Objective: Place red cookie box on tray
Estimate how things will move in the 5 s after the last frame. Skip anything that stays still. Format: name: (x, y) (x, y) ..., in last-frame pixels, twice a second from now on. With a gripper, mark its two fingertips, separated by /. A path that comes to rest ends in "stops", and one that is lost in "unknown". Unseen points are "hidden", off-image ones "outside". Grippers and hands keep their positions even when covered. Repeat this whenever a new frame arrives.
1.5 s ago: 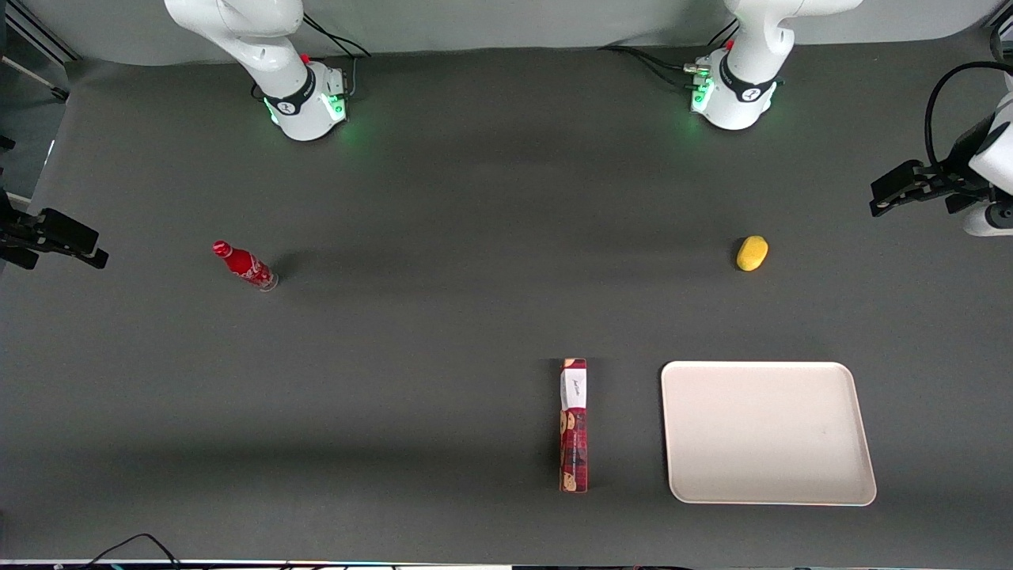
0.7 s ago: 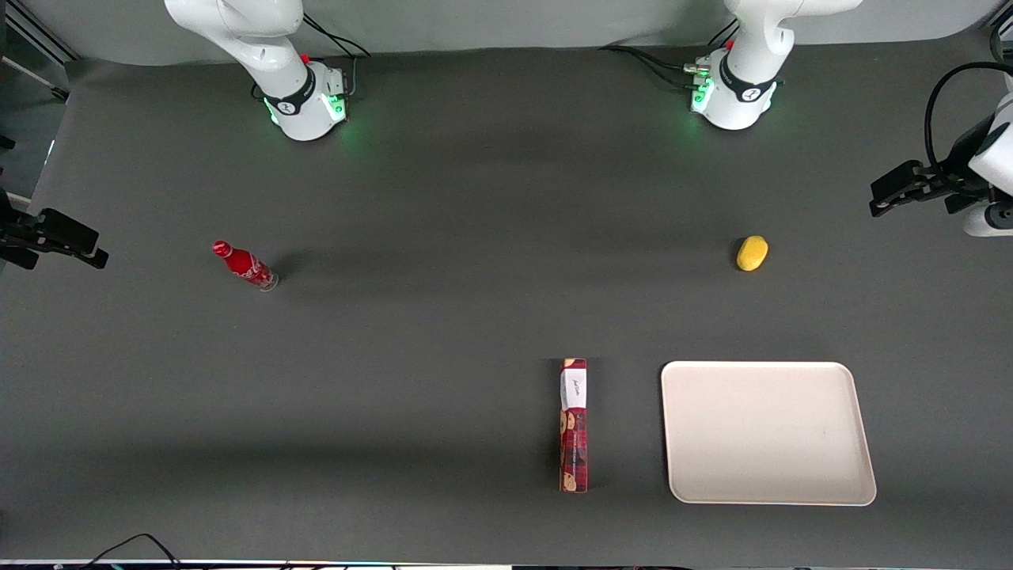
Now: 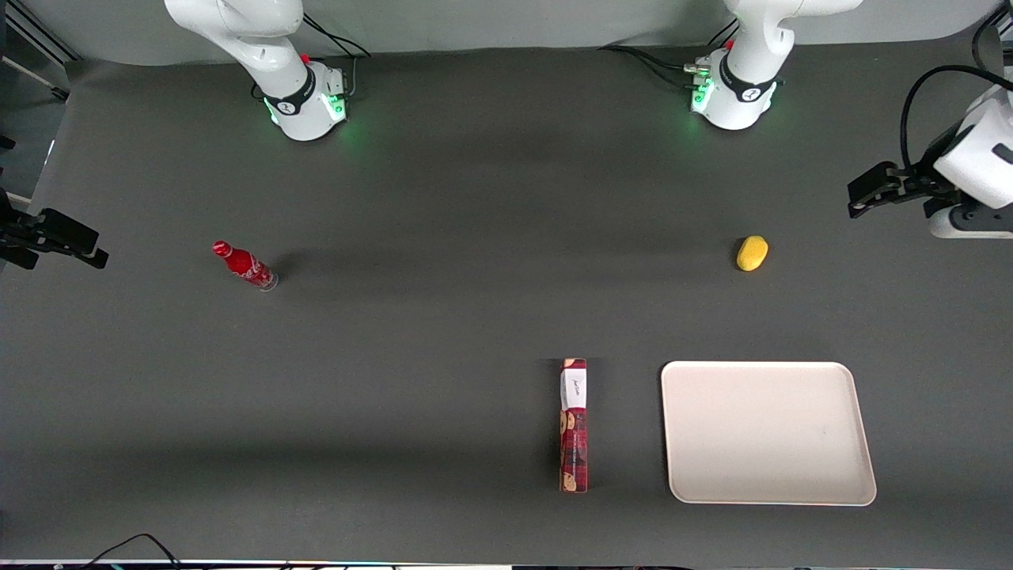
gripper: (853, 212)/(923, 211) (807, 246)/(873, 250) (756, 287)/(817, 294) (688, 334)/(742, 341) (611, 347)/(660, 350) (581, 376)/(628, 378) (560, 392)/(605, 397) (555, 406)/(599, 411) (553, 414)/(595, 418) (564, 419)/(576, 420) (580, 414)/(586, 415)

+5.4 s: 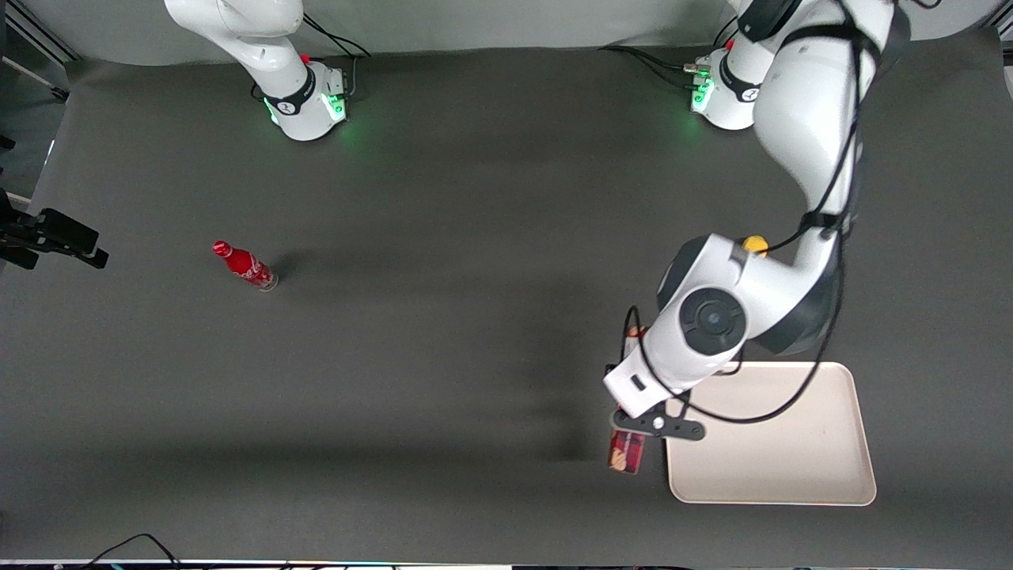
red cookie box: (632, 401) (691, 350) (732, 346) (724, 381) (701, 408) (689, 421) (695, 426) (695, 427) (716, 429) (777, 429) (824, 423)
gripper: (632, 390)/(639, 391) (699, 318)/(707, 319) (730, 342)/(737, 342) (724, 373)/(731, 372) (692, 405)/(698, 404) (686, 413)/(692, 412) (692, 420)/(698, 419) (691, 420)/(696, 420) (703, 424)/(709, 424) (775, 422)/(781, 422) (829, 414)/(835, 415)

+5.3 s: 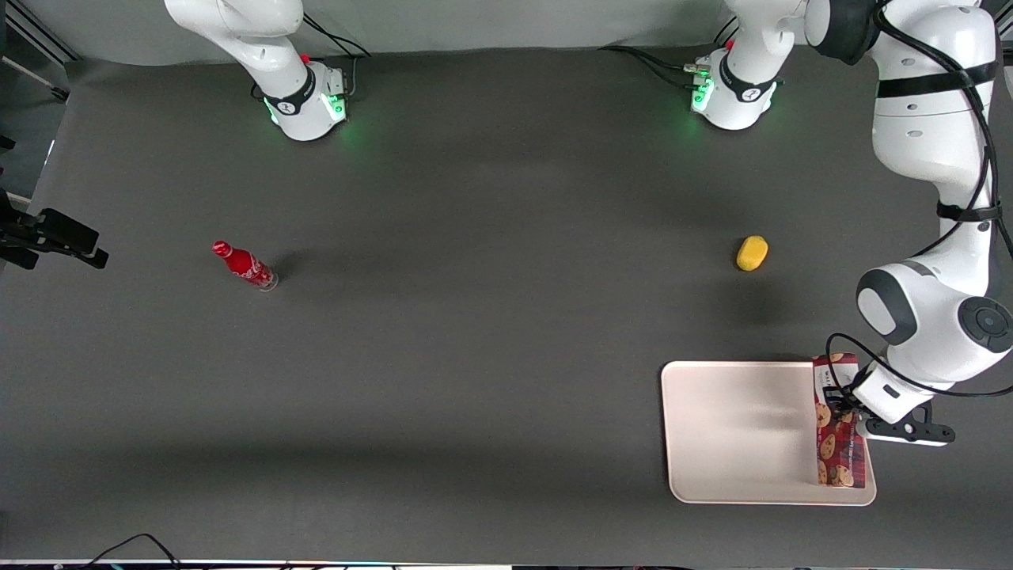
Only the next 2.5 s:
gripper: (834, 413)/(840, 414) (847, 417)/(857, 417) (834, 420)/(881, 422) (850, 378)/(907, 378) (797, 290)/(852, 287) (793, 219)/(853, 214)

